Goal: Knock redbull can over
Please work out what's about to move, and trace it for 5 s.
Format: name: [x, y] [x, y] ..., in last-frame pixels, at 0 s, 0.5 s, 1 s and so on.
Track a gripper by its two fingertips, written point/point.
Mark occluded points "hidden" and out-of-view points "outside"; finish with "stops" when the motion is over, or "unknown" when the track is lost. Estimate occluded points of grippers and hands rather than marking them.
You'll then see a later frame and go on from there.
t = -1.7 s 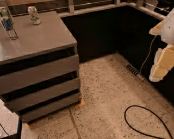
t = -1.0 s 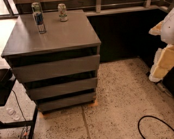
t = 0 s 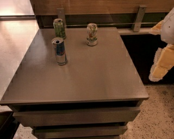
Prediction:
robot gripper with yellow fingers: [153, 79]/[150, 32] [148, 79]/[147, 33] [136, 79]/[137, 34] [119, 77]/[123, 35] [101, 74]/[108, 34] [90, 70]/[99, 34] [80, 66]/[91, 34] [72, 64]/[84, 34] [69, 64]/[81, 35] [67, 63]/[79, 36] [65, 63]/[76, 37]

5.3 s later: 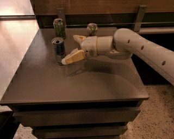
blue and silver Red Bull can: [60, 51] [60, 51] [60, 51] [60, 51] [60, 51] [59, 51] [58, 51] [58, 50] [58, 48] [60, 46] [62, 44]
robot gripper with yellow fingers: [63, 62]/[74, 37] [61, 63]/[72, 38] [59, 64]/[69, 39] [57, 63]/[66, 40] [55, 58]/[62, 43] [55, 54]/[60, 46] [54, 55]/[58, 46] [54, 54]/[59, 46] [54, 52]/[59, 44] [55, 50]/[60, 42] [57, 48]/[61, 40]

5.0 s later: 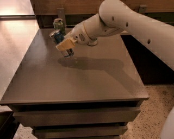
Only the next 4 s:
blue and silver Red Bull can: [62, 44] [66, 43] [68, 47] [69, 52] [68, 56] [67, 59] [66, 61] stops
robot gripper with yellow fingers: [57, 48]/[61, 40] [61, 48]/[65, 40] [63, 51]/[67, 44] [64, 56]/[68, 49] [64, 61]/[67, 52] [63, 65]/[67, 56] [63, 66]/[66, 57] stops

